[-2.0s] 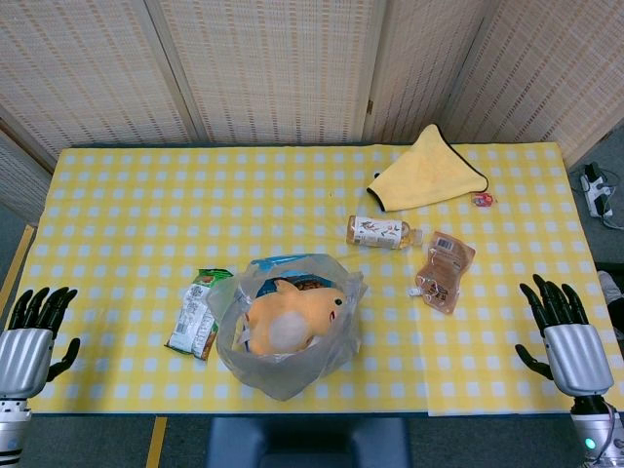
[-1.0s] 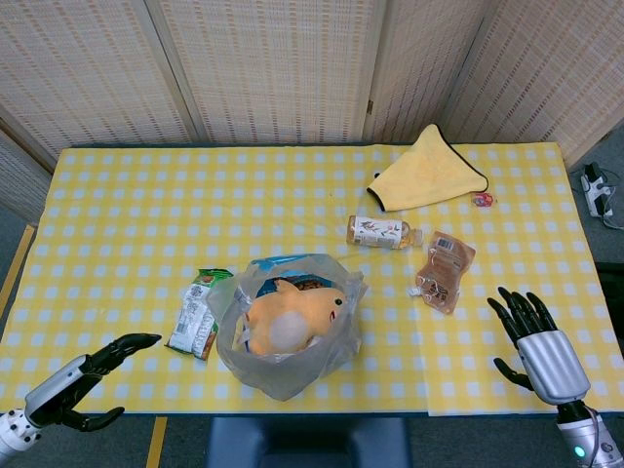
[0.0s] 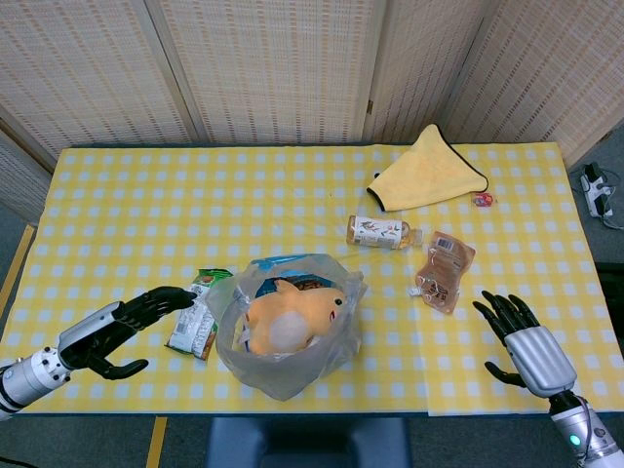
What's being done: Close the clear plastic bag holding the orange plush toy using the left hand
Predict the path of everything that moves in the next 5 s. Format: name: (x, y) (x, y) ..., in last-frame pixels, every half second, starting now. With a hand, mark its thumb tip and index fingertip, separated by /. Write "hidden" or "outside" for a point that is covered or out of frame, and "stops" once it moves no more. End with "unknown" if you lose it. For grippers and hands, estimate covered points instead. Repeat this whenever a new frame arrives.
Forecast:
left robot hand: (147, 363)/(196, 295) (173, 365)/(228, 299) (190, 367)/(232, 300) (221, 386)/(265, 317) (242, 380)/(287, 313) (255, 377)/(299, 308) (260, 386)/(303, 315) (269, 393)/(315, 321) (281, 390)/(331, 321) (292, 379)/(344, 313) (297, 375)/(346, 307)
right robot hand: (486, 363)/(474, 302) (482, 363)/(468, 302) (485, 364)/(472, 302) (487, 363)/(477, 301) (491, 363)/(481, 300) (494, 361)/(484, 298) (494, 362)/(485, 298) (495, 362)/(486, 299) (496, 364)/(487, 299) stops

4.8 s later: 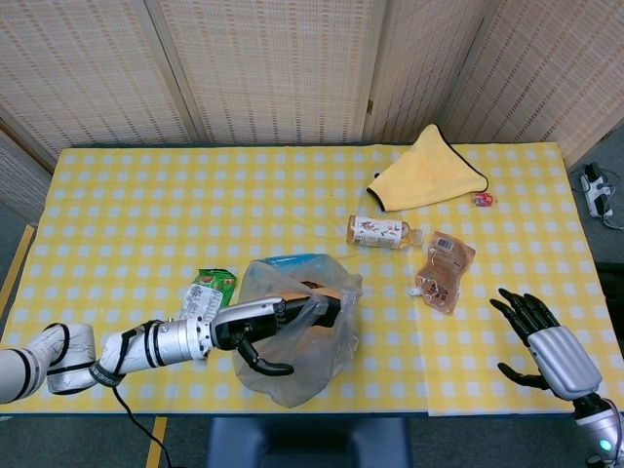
clear plastic bag: (298, 328) (301, 328) (305, 331) (308, 335) (310, 337) (313, 336) (321, 335) (321, 332) (315, 331) (308, 331) (304, 331)
left robot hand: (293, 371)/(341, 303) (302, 381)/(354, 314) (316, 391)/(372, 326) (323, 408)/(384, 345) (330, 405)/(389, 340) (337, 394)/(392, 326) (351, 388)/(404, 318) (356, 371)/(404, 300) (352, 361)/(397, 296) (351, 361)/(394, 309) (349, 347)/(362, 332)
right robot hand: (498, 365)/(490, 299) (500, 365)/(492, 300) (501, 366)/(494, 302) (502, 367)/(495, 302) (503, 367)/(496, 301) (503, 367)/(496, 301) (503, 367)/(496, 302) (506, 368)/(500, 302) stops

